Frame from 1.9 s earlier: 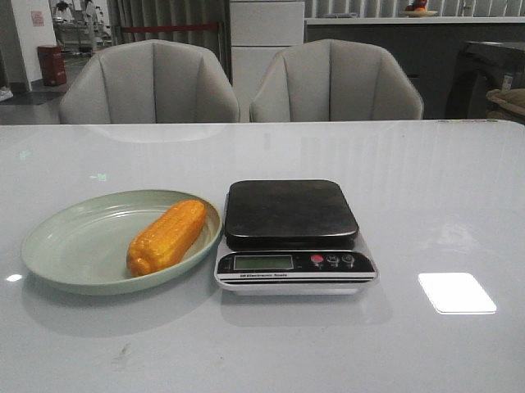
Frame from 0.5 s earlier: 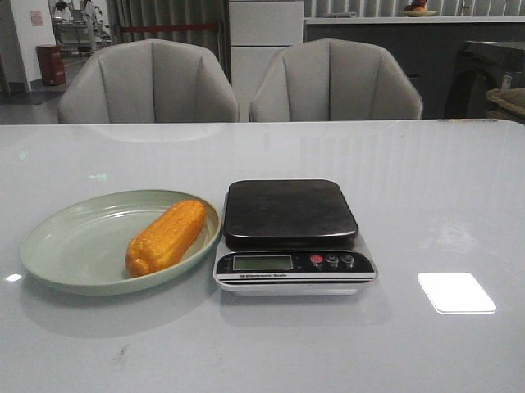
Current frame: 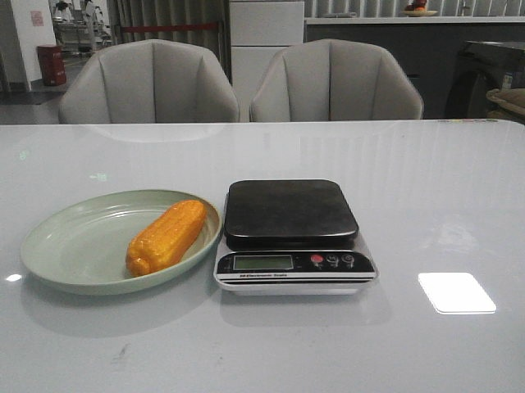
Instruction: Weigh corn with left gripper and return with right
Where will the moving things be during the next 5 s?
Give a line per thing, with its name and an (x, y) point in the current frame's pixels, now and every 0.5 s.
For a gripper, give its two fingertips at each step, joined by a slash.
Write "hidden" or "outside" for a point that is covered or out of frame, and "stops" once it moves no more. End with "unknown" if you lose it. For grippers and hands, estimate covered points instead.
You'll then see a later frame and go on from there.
orange corn cob: (167, 237) (167, 237) (167, 237) (167, 237) (167, 234) (171, 220) (229, 180) (276, 189) (281, 194) (284, 198) (287, 201)
robot's left gripper: outside outside outside/(2, 87) (92, 168)/(142, 179) (147, 217)/(192, 229) (171, 236)/(195, 243) (228, 185)/(254, 183) (286, 196)/(320, 194) (282, 206)/(326, 202) (189, 128)/(235, 122) outside/(34, 32)

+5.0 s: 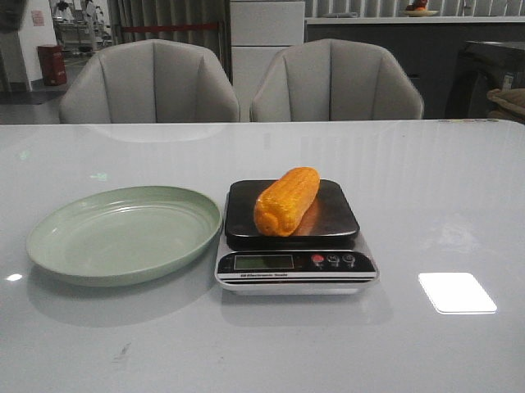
orange corn cob: (287, 201) (287, 201) (287, 201) (287, 201) (287, 201) (287, 201) (287, 201) (287, 201) (234, 205) (178, 208) (123, 212)
robot's left gripper: outside/(8, 26) outside outside outside outside outside outside outside outside outside outside
robot's right gripper: outside outside outside outside outside outside (333, 56)/(405, 77) (251, 158)/(315, 173) (252, 206)/(311, 214) (202, 170)/(247, 179) (84, 215)/(135, 224)

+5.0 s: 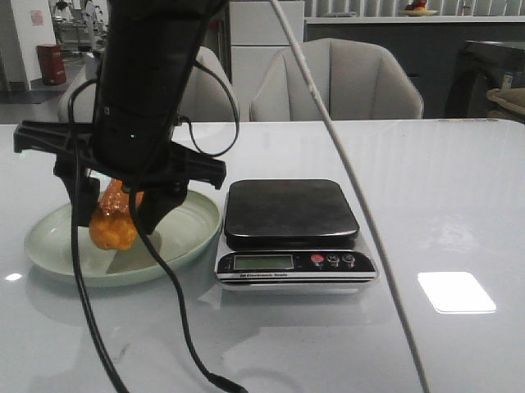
orange corn cob: (118, 212) (121, 236) stops
robot's right gripper: (85, 224)/(136, 232) (82, 230)/(146, 242) (170, 94)/(237, 100) outside outside outside outside stops

